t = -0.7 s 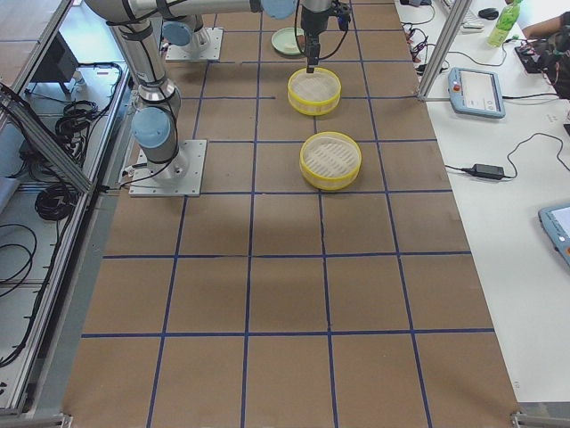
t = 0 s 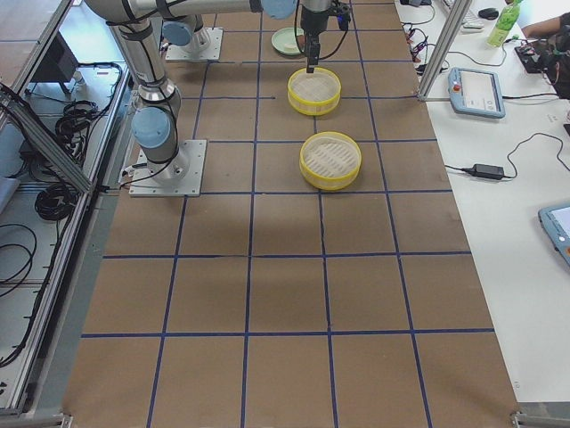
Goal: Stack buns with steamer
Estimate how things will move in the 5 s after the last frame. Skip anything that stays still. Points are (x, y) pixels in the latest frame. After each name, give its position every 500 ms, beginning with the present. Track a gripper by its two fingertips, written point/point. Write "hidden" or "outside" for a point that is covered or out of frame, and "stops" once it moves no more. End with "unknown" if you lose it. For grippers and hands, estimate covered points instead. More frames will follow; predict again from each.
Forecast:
yellow steamer tray: (330, 160) (330, 160) (330, 160) (330, 160) (330, 160) (330, 160) (330, 161) (330, 152) (334, 131) (337, 110) (331, 97)
white bun: (292, 46) hidden hidden hidden (292, 46) (297, 44) (304, 47) (306, 53) hidden hidden hidden
right gripper: (310, 73)/(310, 69) (312, 105)/(313, 100) (316, 132)/(318, 127) (323, 154)/(324, 148) (330, 175)/(331, 169) (333, 188)/(334, 181) (334, 188)/(334, 183) (334, 176)/(334, 172) (335, 152)/(335, 149) (336, 129)/(336, 126) (327, 115)/(328, 111)
left gripper: outside outside outside outside (291, 51)/(294, 44) (296, 46)/(298, 40) (304, 47)/(306, 42) (312, 53)/(312, 48) (317, 54)/(318, 48) (323, 54)/(324, 49) (315, 50)/(316, 45)

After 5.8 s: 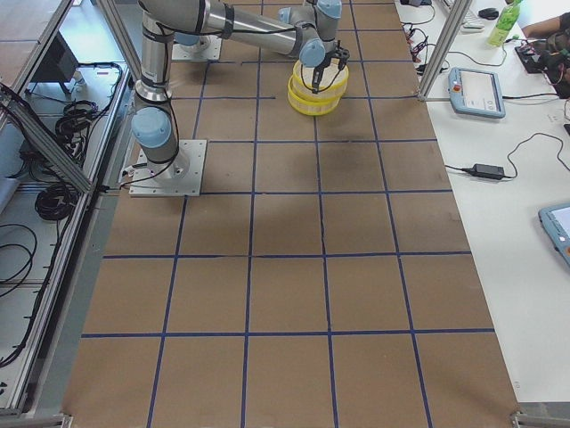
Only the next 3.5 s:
right gripper: (314, 94)/(315, 90) (313, 95)/(313, 91) (311, 96)/(312, 92) (312, 95)/(313, 91) (317, 94)/(318, 89) (317, 88)/(318, 83) (308, 74)/(309, 69) (305, 70)/(306, 65)
left gripper: (301, 43)/(303, 37) (310, 48)/(311, 43) (318, 53)/(319, 48) outside outside outside outside outside

